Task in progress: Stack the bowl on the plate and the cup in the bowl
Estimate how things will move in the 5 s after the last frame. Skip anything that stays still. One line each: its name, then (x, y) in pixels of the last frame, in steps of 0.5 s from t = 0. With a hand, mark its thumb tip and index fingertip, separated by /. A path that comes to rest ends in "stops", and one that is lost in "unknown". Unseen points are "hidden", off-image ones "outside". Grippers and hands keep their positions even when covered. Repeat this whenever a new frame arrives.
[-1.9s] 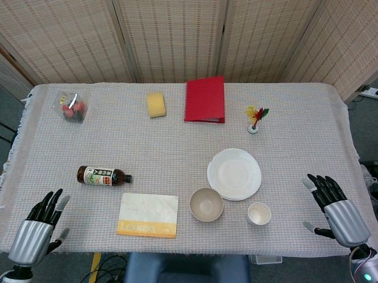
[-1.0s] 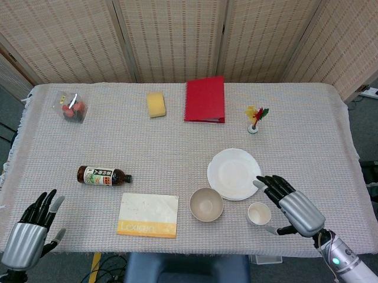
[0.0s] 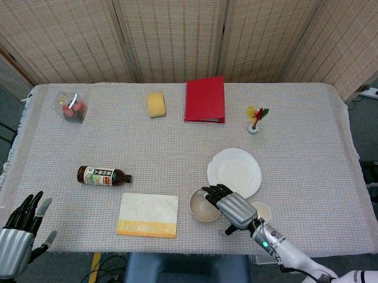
beige bowl: (207, 205) (207, 205) (207, 205) (207, 205) (206, 203) (210, 196) (228, 177) (242, 171) (237, 173) stops
left robot hand: (55, 231)/(51, 199) (51, 231)/(45, 198) (50, 231)/(44, 198) (49, 231)/(42, 198) (48, 231)/(40, 198) (48, 230)/(40, 198) (52, 229)/(45, 197) (54, 228)/(49, 195) (54, 227)/(48, 195) (54, 226)/(48, 193) (57, 228)/(53, 195)
right robot hand: (219, 232)/(197, 191) (215, 228)/(196, 190) (215, 226)/(197, 188) (212, 225)/(194, 187) (208, 222)/(192, 185) (211, 214)/(196, 177) (227, 196)/(217, 156) (238, 189)/(232, 151) (237, 191)/(228, 152) (250, 190)/(240, 149) (261, 213)/(244, 170)

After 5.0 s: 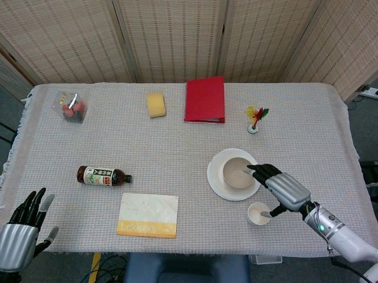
white paper cup: (259, 214) (259, 214) (259, 214) (259, 214) (258, 212) (254, 191) (249, 177) (245, 169) (242, 168) stops
right robot hand: (261, 213)/(244, 170) (272, 224)/(252, 187) (270, 229)/(249, 194) (267, 229)/(249, 199) (263, 224)/(249, 198) (258, 204)/(249, 177) (252, 189)/(245, 163) (247, 180)/(241, 157) (243, 179)/(237, 156) (242, 181)/(236, 158) (243, 183)/(234, 149)

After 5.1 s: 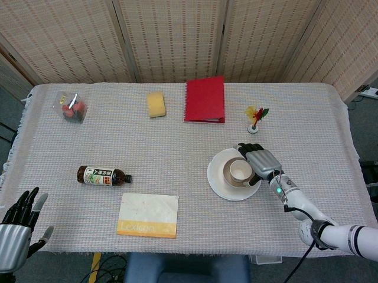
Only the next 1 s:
right robot hand: (244, 183)/(234, 146) (259, 186)/(249, 142) (294, 209)/(292, 167)

